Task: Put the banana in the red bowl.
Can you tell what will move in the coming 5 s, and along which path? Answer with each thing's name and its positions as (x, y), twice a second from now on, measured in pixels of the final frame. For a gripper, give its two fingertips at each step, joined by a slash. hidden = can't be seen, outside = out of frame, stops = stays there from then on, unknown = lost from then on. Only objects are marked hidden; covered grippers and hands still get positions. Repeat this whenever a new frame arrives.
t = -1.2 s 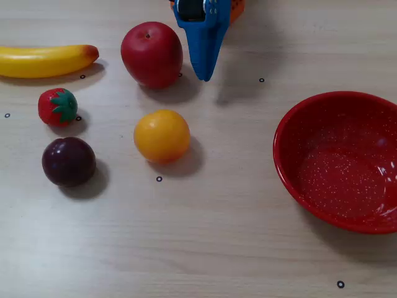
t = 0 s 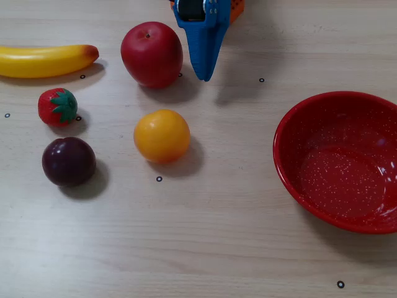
blue robot gripper: (202, 79)/(207, 81) (192, 60)/(198, 62) (145, 44)/(153, 46) (73, 30)/(84, 32) (17, 28)/(28, 28) (0, 21)/(12, 20) (0, 39)/(27, 32) (10, 81)/(37, 51) (16, 83)/(32, 55) outside outside

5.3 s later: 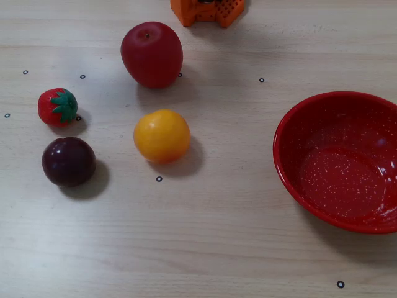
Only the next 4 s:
yellow banana: hidden (133, 20) (280, 76) (321, 104) (352, 135) (356, 138) (360, 141) (360, 144) (361, 147)
blue robot gripper: outside (105, 51)/(112, 14) (299, 110)/(278, 72) (349, 132)/(320, 96) (395, 158)/(331, 120) outside outside outside (200, 80)/(205, 81)

